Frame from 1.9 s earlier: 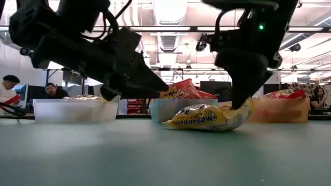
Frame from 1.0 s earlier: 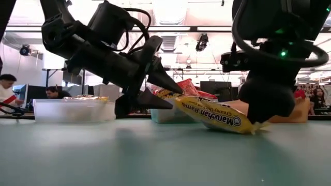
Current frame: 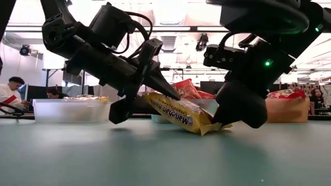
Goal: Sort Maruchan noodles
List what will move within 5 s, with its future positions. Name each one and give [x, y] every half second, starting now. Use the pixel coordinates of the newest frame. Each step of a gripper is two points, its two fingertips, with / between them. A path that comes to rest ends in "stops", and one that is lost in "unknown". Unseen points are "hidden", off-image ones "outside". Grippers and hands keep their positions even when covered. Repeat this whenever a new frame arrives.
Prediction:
yellow Maruchan ramen packet: [185, 114] [186, 109] [169, 95] [128, 68] [101, 76] [76, 89] [61, 97] stops
robot's left gripper: [170, 112]/[178, 98] [173, 105]/[177, 97] [174, 81]/[177, 73] [126, 59]/[129, 54] [80, 64]/[85, 63] [75, 69]/[83, 69] [68, 62]/[78, 63] [90, 69]/[95, 64] [93, 48]/[96, 41] [83, 59]/[86, 52] [92, 64]/[94, 56]
robot's right gripper: [211, 128]/[215, 120] [243, 135]/[241, 127] [323, 135]/[303, 128] [282, 131]/[271, 124] [252, 124]/[247, 118] [231, 103]/[230, 99] [211, 92]/[212, 92] [221, 77]/[222, 79] [234, 72]/[235, 76] [242, 87]/[243, 90] [242, 89]/[245, 91]

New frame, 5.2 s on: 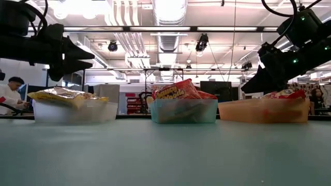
robot's right gripper: [242, 89]/[245, 91] [242, 89]/[245, 91] [248, 95]/[251, 97] [254, 102]/[256, 103] [252, 92]/[254, 94] stops

